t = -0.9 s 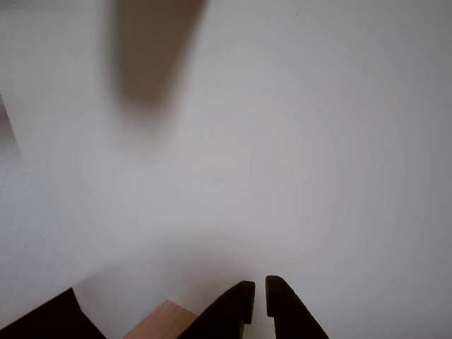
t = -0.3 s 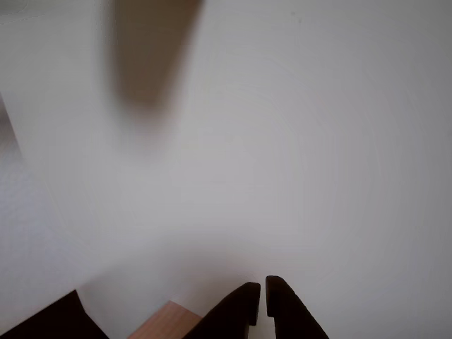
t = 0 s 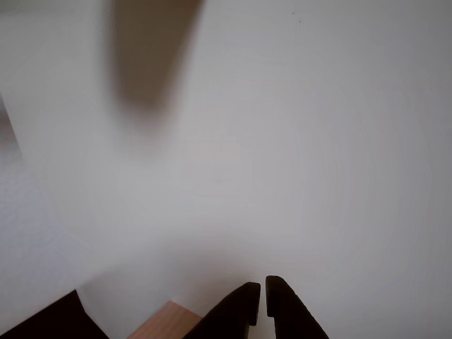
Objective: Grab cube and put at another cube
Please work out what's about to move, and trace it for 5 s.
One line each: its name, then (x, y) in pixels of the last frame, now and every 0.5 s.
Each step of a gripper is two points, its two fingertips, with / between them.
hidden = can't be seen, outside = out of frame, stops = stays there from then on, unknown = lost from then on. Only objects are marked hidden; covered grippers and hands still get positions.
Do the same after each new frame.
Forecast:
wooden cube with green face: hidden (250, 1) (233, 95) (210, 143) (186, 190) (163, 238) (175, 264) (187, 290) (192, 300) stops
black two-finger gripper: (256, 284)/(271, 277) (256, 284)/(271, 277) (105, 276)/(273, 272) (88, 280)/(273, 272) (71, 284)/(273, 272) (54, 288)/(273, 273) (70, 292)/(274, 274) (85, 295)/(276, 275) (92, 297)/(277, 275) stops

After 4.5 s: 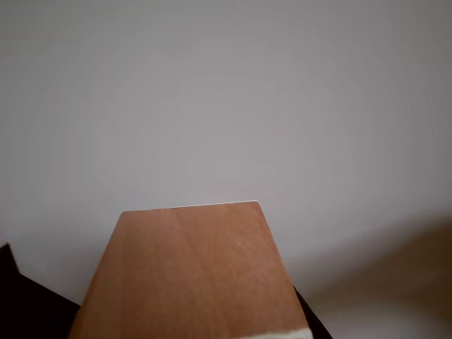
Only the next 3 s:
wooden cube with green face: (192, 300) (192, 300) (192, 300) (192, 301) (186, 289) (199, 228) (225, 148)
black two-finger gripper: (92, 297)/(277, 275) (92, 297)/(277, 275) (92, 297)/(277, 275) (92, 297)/(277, 275) (80, 289)/(276, 273) (44, 306)/(274, 272) (0, 338)/(273, 271)

